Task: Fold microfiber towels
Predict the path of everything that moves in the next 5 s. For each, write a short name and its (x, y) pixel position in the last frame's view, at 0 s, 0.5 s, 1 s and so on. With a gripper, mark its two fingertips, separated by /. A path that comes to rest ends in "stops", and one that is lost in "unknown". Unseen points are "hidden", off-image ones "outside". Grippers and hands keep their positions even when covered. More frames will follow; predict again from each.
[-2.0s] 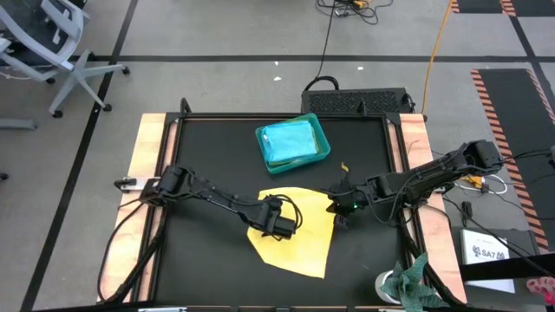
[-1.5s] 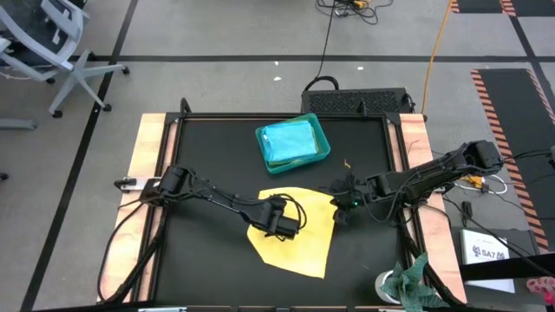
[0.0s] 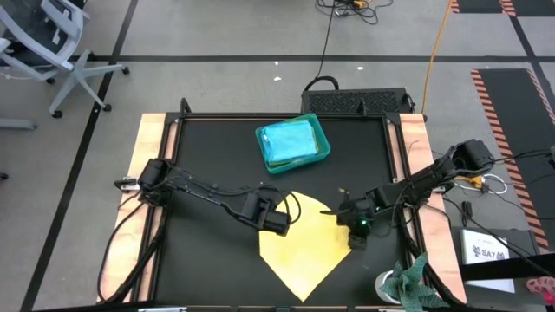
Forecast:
yellow microfiber towel: (307, 245) (307, 245) (307, 245) (307, 245) (307, 243) (312, 240) (316, 237) stops
robot's left gripper: (269, 203)/(269, 203) (268, 204)/(269, 204) (269, 200)/(269, 201) (249, 209)/(249, 209) (242, 211)/(242, 211) (242, 209)/(243, 209) (260, 197)/(260, 197) (273, 196)/(276, 197) (278, 201)/(282, 204) (285, 205)/(288, 207) (284, 206)/(287, 209)
robot's right gripper: (351, 249)/(351, 249) (319, 217)/(319, 217) (297, 212)/(297, 212) (297, 205)/(297, 205) (301, 193)/(301, 193) (330, 193)/(330, 193) (327, 185)/(327, 185) (334, 174)/(334, 174) stops

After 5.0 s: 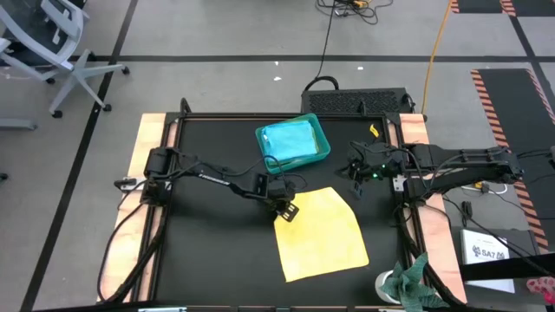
yellow microfiber towel: (320, 235) (320, 235) (319, 233) (319, 233) (319, 233) (319, 233) (317, 231) (314, 226) (312, 223) (312, 225) (312, 229)
robot's left gripper: (284, 206)/(287, 209) (286, 202)/(289, 205) (288, 199)/(289, 200) (286, 198)/(287, 199) (279, 199)/(282, 201) (282, 198)/(290, 205) (286, 203)/(292, 207) (288, 200)/(288, 200) (288, 193)/(288, 193) (287, 200)/(287, 200) (293, 217)/(293, 217)

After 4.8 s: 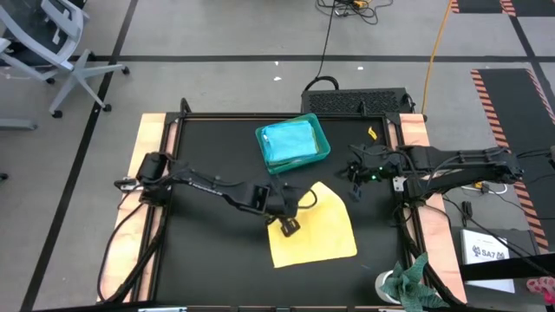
yellow microfiber towel: (312, 228) (313, 230) (313, 233) (313, 235) (313, 235) (313, 235) (313, 233) (311, 233) (310, 241) (310, 245) (310, 248)
robot's left gripper: (293, 209)/(293, 209) (292, 229)/(292, 229) (292, 230)/(292, 230) (290, 230)/(290, 230) (290, 230)/(290, 230) (290, 230)/(290, 230) (289, 228)/(289, 228) (288, 219)/(288, 219) (288, 226)/(288, 226) (287, 240)/(287, 240) (289, 254)/(289, 254)
robot's right gripper: (335, 175)/(335, 175) (334, 188)/(334, 188) (319, 204)/(318, 199) (311, 198)/(311, 191) (308, 200)/(307, 193) (308, 200)/(308, 195) (311, 192)/(311, 192) (330, 199)/(330, 199) (335, 222)/(335, 222) (338, 245)/(338, 245) (341, 249)/(341, 249)

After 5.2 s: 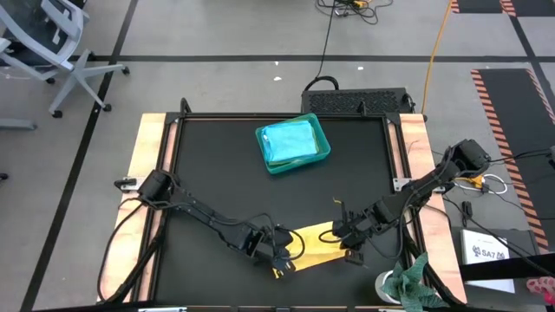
yellow microfiber towel: (310, 247) (310, 248) (310, 248) (310, 249) (311, 249) (311, 248) (309, 241) (308, 230) (306, 224) stops
robot's left gripper: (288, 256)/(289, 257) (288, 253)/(293, 260) (281, 238)/(288, 245) (279, 237)/(286, 244) (273, 234)/(280, 241) (273, 236)/(275, 238) (274, 232)/(274, 232) (277, 220)/(278, 221) (299, 207)/(299, 207) (306, 197)/(306, 198) (305, 208)/(305, 208)
robot's right gripper: (342, 249)/(342, 249) (342, 248)/(342, 248) (346, 254)/(346, 253) (347, 258)/(346, 250) (337, 241)/(337, 240) (338, 238)/(338, 238) (330, 222)/(330, 222) (312, 197)/(312, 197) (319, 210)/(319, 210) (324, 209)/(324, 209) (325, 209)/(325, 209)

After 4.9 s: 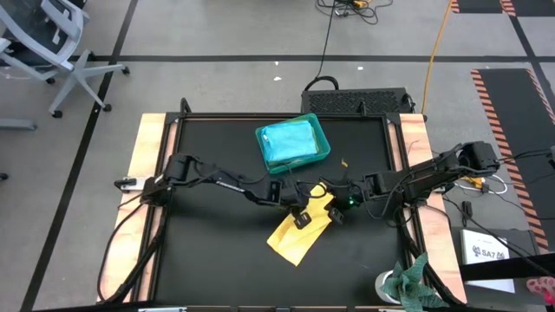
robot's left gripper: (306, 207)/(306, 207) (305, 207)/(305, 207) (305, 207)/(305, 207) (304, 207)/(305, 207) (304, 207)/(305, 207) (304, 207)/(305, 207) (303, 214)/(303, 214) (296, 232)/(296, 232) (297, 228)/(297, 228) (294, 242)/(294, 242) (298, 234)/(298, 234)
robot's right gripper: (324, 209)/(324, 209) (336, 207)/(336, 207) (346, 206)/(346, 206) (341, 202)/(341, 202) (344, 208)/(344, 208) (347, 209)/(347, 209) (330, 207)/(330, 207) (329, 205)/(329, 205) (322, 215)/(322, 215) (315, 210)/(315, 210) (306, 209)/(306, 209)

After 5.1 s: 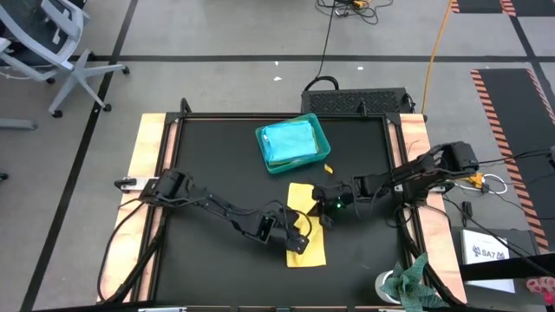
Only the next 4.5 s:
yellow microfiber towel: (305, 225) (306, 225) (307, 225) (308, 224) (309, 224) (311, 230) (314, 235) (313, 233) (310, 226) (309, 221)
robot's left gripper: (299, 230)/(299, 230) (306, 226)/(306, 226) (297, 232)/(297, 232) (311, 236)/(311, 236) (304, 227)/(304, 227) (300, 218)/(300, 218) (295, 219)/(295, 219) (307, 221)/(307, 221) stops
robot's right gripper: (307, 215)/(307, 215) (308, 219)/(308, 219) (313, 208)/(313, 208) (317, 206)/(317, 206) (320, 217)/(320, 217) (324, 243)/(324, 243) (331, 258)/(331, 258) (329, 253)/(329, 253) (322, 232)/(322, 232) (322, 238)/(322, 238)

